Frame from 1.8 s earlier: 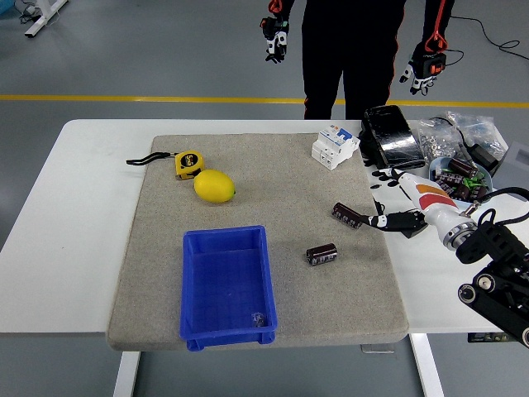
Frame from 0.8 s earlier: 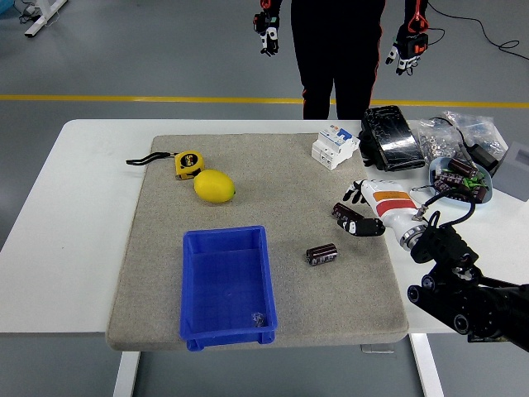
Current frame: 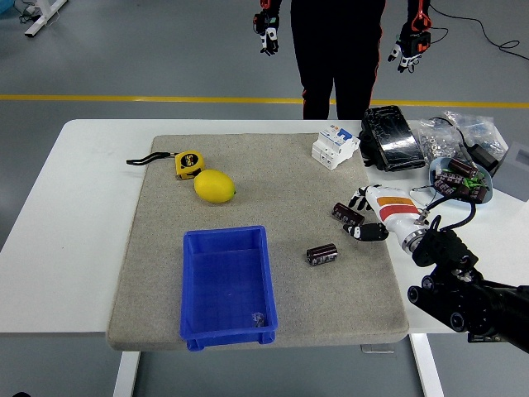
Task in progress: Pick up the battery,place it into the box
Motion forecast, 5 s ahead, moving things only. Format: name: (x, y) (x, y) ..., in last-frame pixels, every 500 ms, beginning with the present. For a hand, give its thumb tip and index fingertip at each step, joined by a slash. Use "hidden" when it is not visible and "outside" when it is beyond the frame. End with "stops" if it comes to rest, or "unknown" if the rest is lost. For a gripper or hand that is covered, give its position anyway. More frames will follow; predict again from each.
dark cylindrical battery: (348, 216) (346, 217) (346, 216) (345, 209) (341, 203) (335, 206) (330, 203) (327, 198) (326, 201) (324, 201) (320, 204)
robot hand: (343, 227)/(350, 206) (345, 227)/(353, 212) (346, 226)/(355, 211) (344, 217)/(354, 204) (341, 212)/(348, 196) (342, 213)/(345, 196) (339, 209)/(342, 196) (331, 211)/(336, 196) (326, 217)/(332, 193) (321, 220)/(328, 194) (314, 233)/(321, 203)
left gloved hand: (275, 50)/(269, 55) (274, 50)/(268, 55) (275, 50)/(268, 55) (275, 50)/(269, 55) (275, 51)/(269, 56) (275, 51)/(269, 56) (277, 51)/(271, 56) (291, 56)/(284, 61) (310, 65)/(304, 69) (311, 90)/(303, 94) (303, 143)/(295, 149)
right gloved hand: (389, 60)/(399, 71) (387, 61)/(397, 73) (386, 61)/(397, 74) (386, 62)/(396, 74) (385, 62)/(394, 73) (386, 61)/(396, 72) (391, 61)/(402, 73) (409, 71)/(418, 84) (442, 89)/(450, 100) (456, 93)/(463, 102) (444, 86)/(449, 92)

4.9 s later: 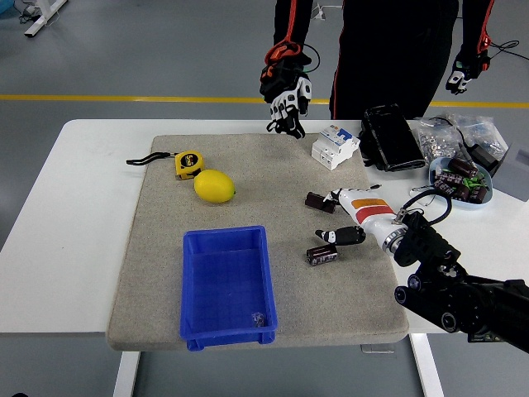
dark cylindrical battery: (321, 203) (318, 208) (322, 202) (321, 219) (317, 236) (314, 240) stops
robot hand: (316, 232)/(324, 201) (306, 237)/(310, 211) (304, 228)/(310, 206) (308, 215)/(315, 197) (310, 227)/(316, 210) (307, 239)/(308, 222) (307, 246)/(306, 227) (310, 246)/(309, 229) (312, 246)/(309, 226) stops
left gloved hand: (303, 134)/(295, 138) (300, 179)/(297, 191) (317, 172)/(313, 183) (311, 137)/(305, 144) (310, 87)/(304, 92) (307, 55)/(301, 60) (298, 39)/(292, 44) (291, 31)/(284, 37) stops
right gloved hand: (447, 88)/(454, 93) (431, 81)/(432, 86) (460, 83)/(467, 89) (444, 70)/(447, 75) (452, 86)/(458, 92) (453, 87)/(462, 97) (428, 74)/(439, 85) (406, 57)/(416, 69) (401, 56)/(410, 70) stops

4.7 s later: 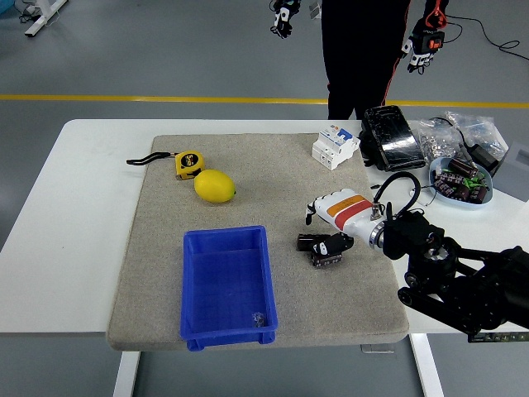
left gloved hand: (291, 32)/(283, 38) (290, 32)/(282, 38) (290, 37)/(284, 43) (330, 57)/(323, 63) (366, 68)/(359, 74) (377, 73)/(370, 79) (378, 71)/(370, 78) (380, 72)/(372, 78) (380, 72)/(373, 79) (377, 72)/(369, 79) (359, 78)/(350, 85)
right gloved hand: (401, 56)/(409, 71) (400, 56)/(408, 71) (416, 61)/(425, 73) (470, 77)/(478, 86) outside outside outside outside outside outside outside

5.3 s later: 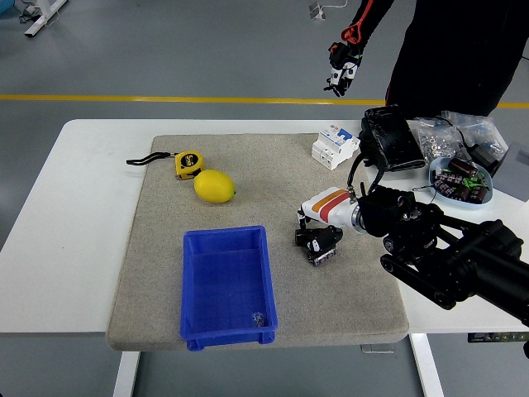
dark cylindrical battery: (312, 237) (312, 239) (312, 243) (312, 238) (311, 234) (309, 231) (308, 228) (300, 226) (285, 206) (237, 228) (210, 268)
robot hand: (308, 246)/(303, 229) (308, 246)/(305, 230) (308, 250)/(308, 232) (309, 245)/(310, 227) (308, 240)/(310, 224) (306, 238)/(309, 221) (304, 237)/(308, 218) (298, 234)/(300, 215) (283, 216)/(284, 195) (236, 239)/(234, 215) (214, 269)/(202, 229)
left gloved hand: (345, 90)/(338, 96) (334, 92)/(326, 98) (369, 88)/(362, 94) (392, 83)/(383, 89) (410, 94)/(401, 100) (413, 95)/(405, 101) (410, 92)/(402, 98) (381, 88)/(374, 94) (371, 84)/(364, 88) stops
right gloved hand: outside outside outside outside outside outside outside (505, 127)/(511, 140) (496, 121)/(505, 134) (495, 120)/(503, 134) (492, 117)/(499, 132)

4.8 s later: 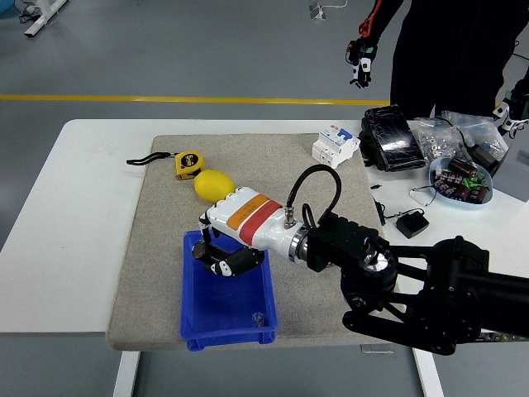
dark cylindrical battery: (211, 255) (208, 287) (217, 289) (211, 288) (213, 288) (215, 288) (215, 288) (214, 288) (213, 288) (219, 288) (211, 288)
dark cylindrical battery: (326, 258) (326, 258) (326, 258) (326, 258) (327, 258) (326, 258) (324, 257) (325, 256) (324, 252) (322, 247) (327, 252)
robot hand: (211, 267)/(207, 241) (220, 273)/(194, 210) (294, 246)/(275, 198) (309, 264)/(301, 227) (319, 274)/(320, 247) (324, 267)/(328, 244) (323, 266)/(329, 246) (322, 264)/(329, 246) (320, 261)/(328, 243) (317, 250)/(323, 235) (312, 240)/(317, 228)

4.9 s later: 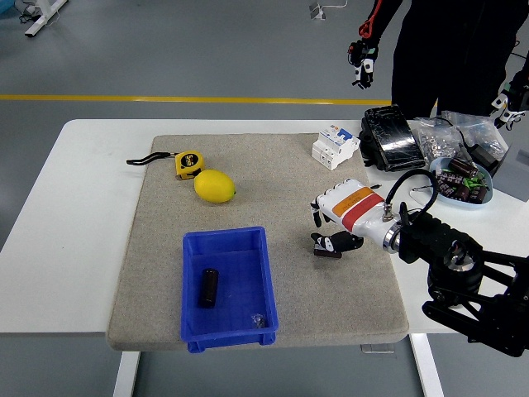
dark cylindrical battery: (327, 250) (328, 259) (329, 267) (329, 269) (329, 269) (329, 268) (327, 262) (322, 250) (286, 239) (237, 259) (222, 265)
robot hand: (312, 236)/(318, 227) (312, 256)/(311, 235) (318, 271)/(314, 248) (320, 279)/(316, 252) (324, 282)/(322, 255) (326, 280)/(327, 258) (325, 272)/(328, 252) (320, 261)/(323, 239) (286, 252)/(287, 227) (238, 273)/(236, 246) (228, 271)/(221, 245)

